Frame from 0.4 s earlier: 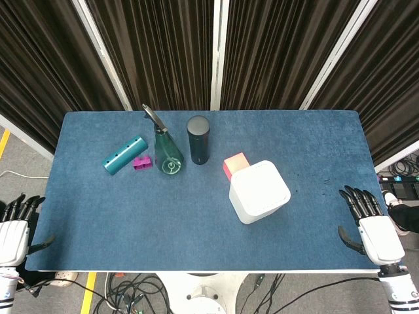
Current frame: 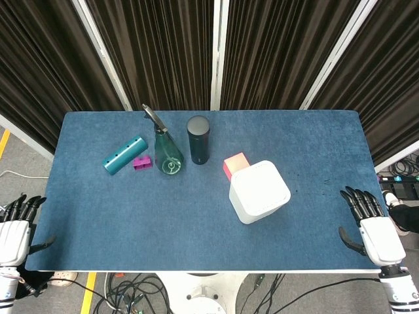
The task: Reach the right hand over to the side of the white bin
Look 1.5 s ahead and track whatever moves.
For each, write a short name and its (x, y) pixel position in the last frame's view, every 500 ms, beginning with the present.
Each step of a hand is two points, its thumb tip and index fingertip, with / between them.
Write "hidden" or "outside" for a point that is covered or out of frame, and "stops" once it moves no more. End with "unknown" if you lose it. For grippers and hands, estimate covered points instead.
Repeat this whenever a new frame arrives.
right robot hand: (340, 228)/(340, 192) (302, 215)/(291, 182) (287, 213)/(276, 195) (283, 212)/(273, 198)

